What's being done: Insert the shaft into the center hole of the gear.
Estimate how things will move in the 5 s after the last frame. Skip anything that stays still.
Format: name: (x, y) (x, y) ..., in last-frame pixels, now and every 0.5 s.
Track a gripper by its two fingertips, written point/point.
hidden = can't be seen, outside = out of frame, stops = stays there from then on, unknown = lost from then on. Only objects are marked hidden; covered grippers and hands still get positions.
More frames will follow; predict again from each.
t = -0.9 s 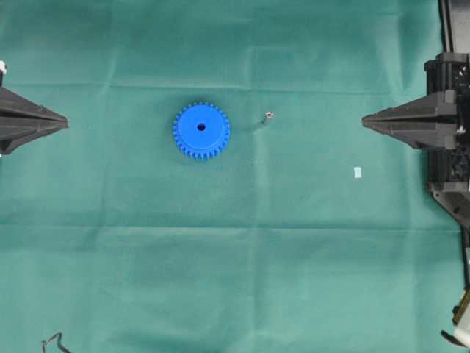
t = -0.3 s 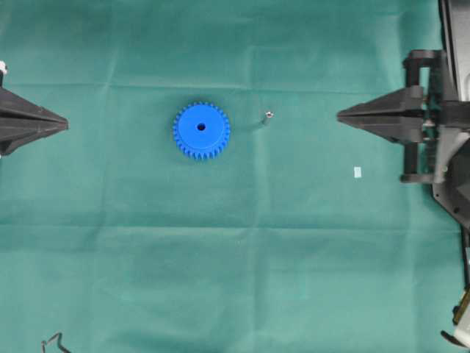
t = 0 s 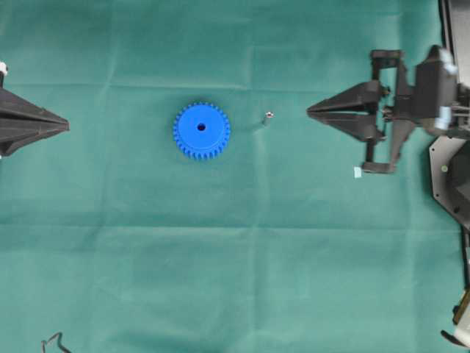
small metal shaft: (267, 118) (267, 118) (267, 118) (267, 118) (268, 118) (268, 114) (260, 111) (224, 116) (201, 121) stops
robot's right gripper: (308, 119)/(310, 102) (266, 126)/(275, 93) (259, 128)/(269, 98) (262, 120)/(267, 107) (264, 118)/(266, 111) (270, 114)/(273, 107) (263, 111)/(266, 104) (216, 121)/(218, 113) (198, 124)/(200, 116) (199, 126)/(201, 118) (199, 118)/(201, 110)

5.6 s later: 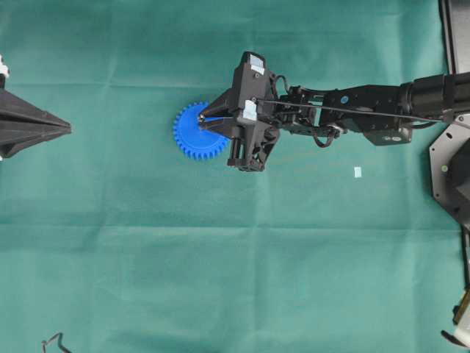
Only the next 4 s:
robot's right gripper: (198, 124)/(200, 116) (198, 124)/(200, 117) (198, 128)/(200, 120) (195, 130)/(197, 123) (196, 131)/(198, 124) (192, 143)/(202, 109) (195, 134)/(204, 98) (235, 121)/(243, 82) unknown

